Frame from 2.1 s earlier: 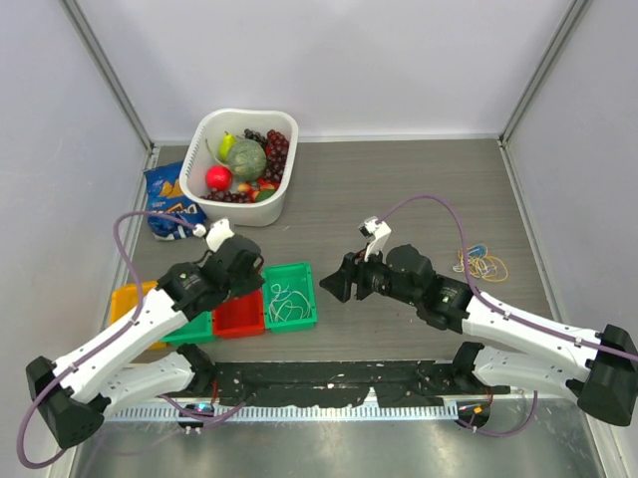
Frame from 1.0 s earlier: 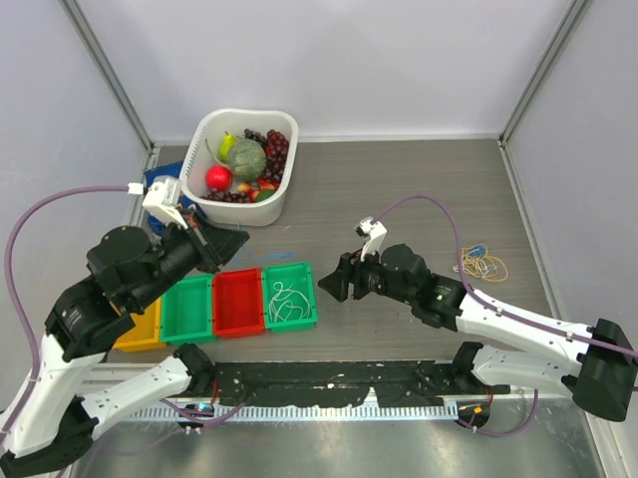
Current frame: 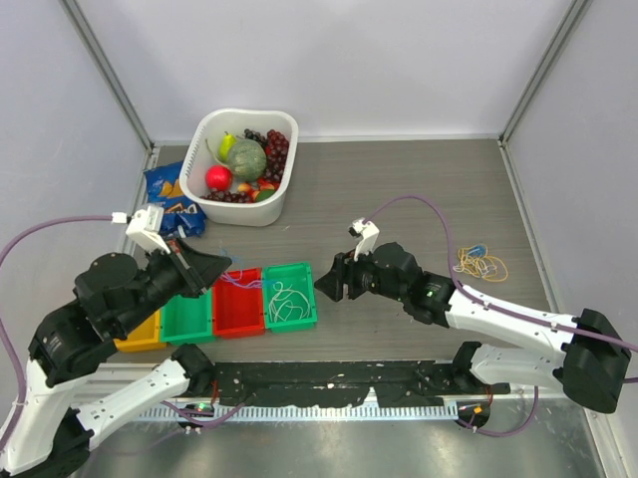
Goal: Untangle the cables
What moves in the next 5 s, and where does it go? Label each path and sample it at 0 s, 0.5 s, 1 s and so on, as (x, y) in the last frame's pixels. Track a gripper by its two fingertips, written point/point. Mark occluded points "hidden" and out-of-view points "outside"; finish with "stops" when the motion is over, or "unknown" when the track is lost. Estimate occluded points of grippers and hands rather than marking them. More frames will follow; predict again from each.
loose blue cable: (241, 280) (237, 288) (243, 297) (241, 301) stops
robot's left gripper: (230, 257)/(231, 257) (222, 264)/(223, 264) (234, 281)/(234, 281) (223, 286)/(224, 285) (230, 302)/(234, 300) (224, 288)/(247, 277) (235, 266)/(254, 260) (245, 260)/(247, 260) (241, 267)/(242, 267) (232, 302)/(254, 291) (250, 268)/(274, 259)
robot's right gripper: (316, 284)/(331, 276) (315, 284)/(330, 276) (314, 284)/(329, 275) (314, 284)/(329, 275) (315, 282)/(330, 274) (316, 283)/(331, 276) (318, 284)/(333, 277) (321, 283)/(335, 276) (319, 285)/(334, 277) (321, 283)/(336, 276) (439, 240)/(460, 253)

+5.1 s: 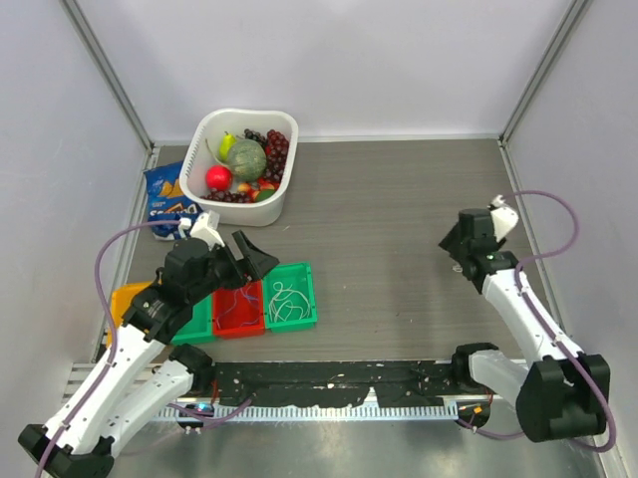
yellow cable: hidden (476, 268) (387, 288) (384, 290) (385, 290) (384, 285) (380, 280) (374, 272) (353, 242) (365, 259) (365, 272)
knotted blue cable: hidden hidden (377, 274) (377, 274) (376, 273) (377, 272) (376, 274) (373, 282) (358, 269) (351, 271) (359, 285)
white cable: (470, 265) (463, 268) (382, 293) (378, 294) (378, 294) (381, 290) (380, 287) (388, 283) (385, 267) (365, 268) (349, 270)
robot's left gripper: (254, 268)/(277, 259) (277, 272)/(295, 268) (283, 273)/(300, 268) (341, 283)/(359, 283) (352, 294)/(368, 293) (359, 285)/(377, 283) (365, 283)/(366, 283) (366, 277)/(366, 277) (328, 223)/(328, 224) (355, 230)/(356, 230) (360, 230)/(361, 230)
robot's right gripper: (450, 242)/(470, 256) (464, 263)/(468, 267) (379, 288)/(384, 290) (392, 265)/(407, 270) (396, 280)/(410, 284) (391, 281)/(403, 285) (376, 287)/(390, 290) (390, 288)/(399, 290) (414, 280)/(428, 287) (387, 257)/(405, 259) (362, 262)/(376, 260)

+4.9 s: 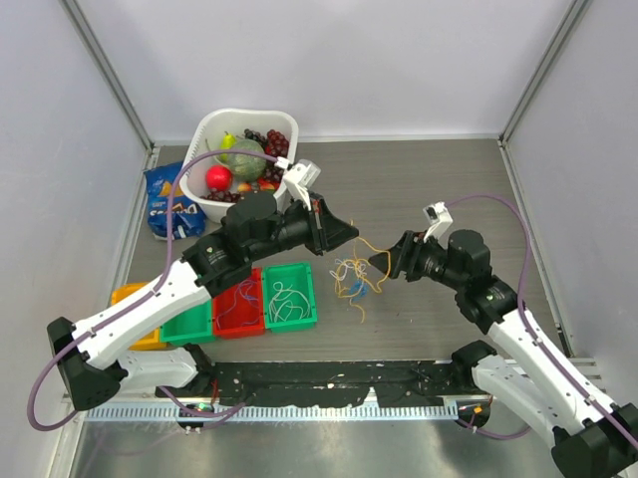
yellow cable: (360, 274) (383, 267) (338, 232) (316, 193) (239, 187) (216, 214) (299, 203) (343, 195) (350, 239) (346, 291) (346, 296)
knotted blue cable: (357, 290) (367, 271) (415, 248) (429, 248) (436, 252) (454, 254) hidden hidden hidden hidden hidden
white cable: (346, 273) (361, 259) (406, 265) (423, 262) (439, 260) (447, 262) stops
robot's left gripper: (357, 231)/(357, 231) (373, 230)/(374, 230) (310, 192)/(310, 192) (273, 139)/(273, 139) (116, 118)/(116, 118) (156, 108)/(156, 108) (274, 103)/(274, 103) (306, 114)/(307, 114) (357, 247)/(358, 247) (351, 270)/(352, 270) (337, 268)/(360, 281)
robot's right gripper: (370, 260)/(385, 258) (365, 262)/(381, 265) (410, 265)/(413, 266) (429, 263)/(443, 273) (451, 263)/(466, 278) (468, 264)/(483, 282) (424, 239)/(452, 251) (398, 235)/(421, 241) (436, 235)/(462, 250) (433, 238)/(459, 252) (428, 242)/(455, 255)

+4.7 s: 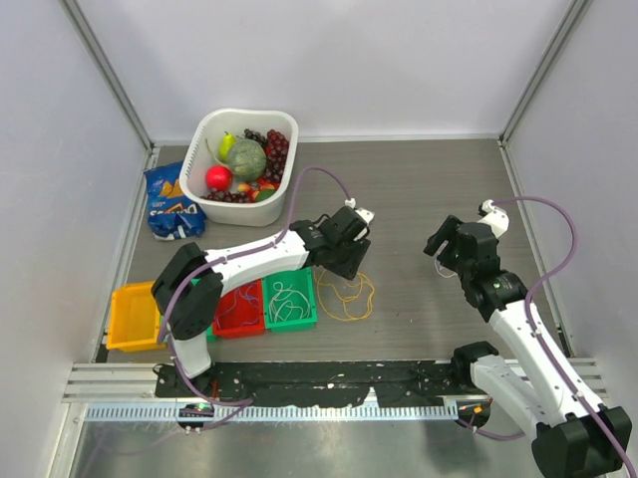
yellow cable: (346, 296) (345, 296) (345, 297) (346, 296) (343, 280) (267, 256) (196, 288) (198, 307) (195, 312) stops
robot's left gripper: (341, 268)/(354, 274) (348, 269)/(377, 287) (354, 277)/(381, 291) (364, 282)/(371, 285) (372, 268)/(372, 268) (255, 218)/(256, 218) (175, 260)/(175, 260) (188, 285)/(189, 285) (178, 291)/(178, 290) (187, 305)/(187, 304) (176, 305)/(184, 277)
robot's right gripper: (431, 240)/(457, 253) (438, 242)/(465, 256) (447, 239)/(473, 254) (447, 240)/(473, 254) (447, 239)/(474, 254) (444, 239)/(471, 253) (441, 239)/(467, 252) stops

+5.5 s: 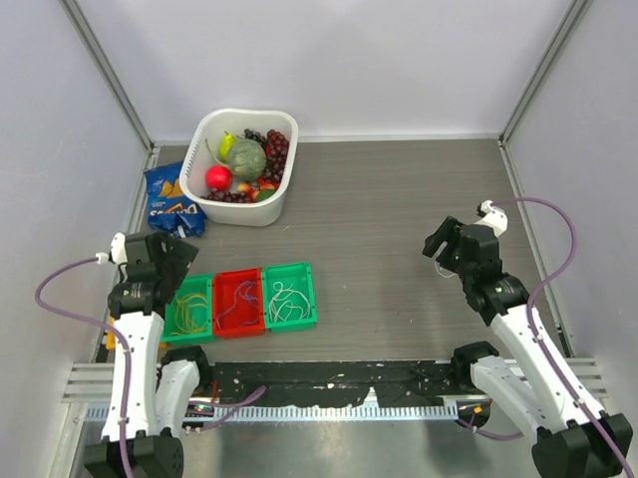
knotted blue cable: hidden (458, 255) (418, 264) (378, 271) (368, 273) (368, 272) (368, 272) (363, 244) (365, 243) (356, 264) (357, 266)
white cable: (449, 263) (449, 263) (420, 270) (385, 284) (375, 289) (375, 289) (374, 290) (377, 283) stops
robot's left gripper: (175, 283)/(193, 250) (268, 249)/(289, 241) (331, 284)/(351, 292) (333, 279)/(356, 289) (350, 286)/(362, 288) (342, 283)/(351, 284) (338, 279)/(356, 282) (345, 252)/(360, 263) (327, 223)/(345, 252) (332, 248)/(346, 268) (346, 261)/(349, 264)
robot's right gripper: (428, 241)/(454, 253) (456, 238)/(478, 257) (412, 247)/(427, 254) (363, 270)/(385, 272) (379, 269)/(396, 272) (368, 284)/(378, 286) (365, 282)/(366, 282) (374, 234)/(374, 234) (368, 245)/(369, 245) (363, 264)/(363, 263) (363, 265)/(363, 265)

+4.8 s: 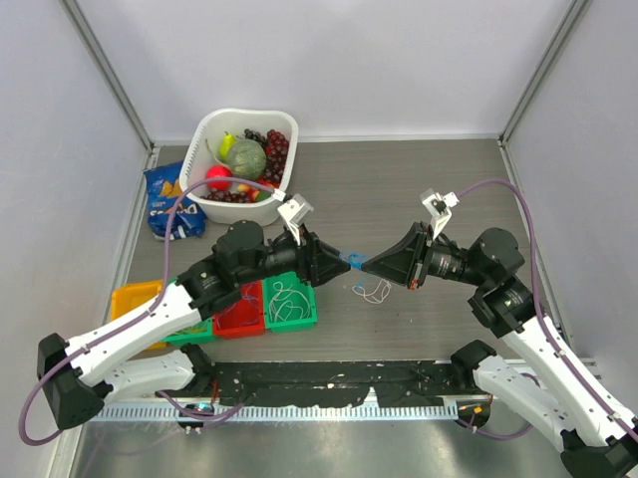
knotted blue cable: (357, 265) (354, 264) (344, 253) (391, 256) (382, 258) (356, 257) (365, 255) (361, 251) (372, 258) (369, 253) (368, 252)
robot's left gripper: (340, 254)/(350, 265) (341, 258)/(341, 258) (311, 253)/(311, 253) (297, 259)/(311, 266) (298, 251)/(322, 267) (302, 241)/(325, 256) (314, 243)/(333, 258) (334, 251)/(350, 272) (347, 250)/(359, 270) (353, 257)/(361, 273) (346, 247)/(351, 257)
robot's right gripper: (363, 265)/(363, 264) (364, 267)/(364, 266) (400, 242)/(401, 242) (416, 231)/(417, 231) (393, 239)/(393, 239) (378, 239)/(378, 239) (377, 232)/(377, 232) (381, 227)/(381, 227) (382, 224)/(382, 223) stops

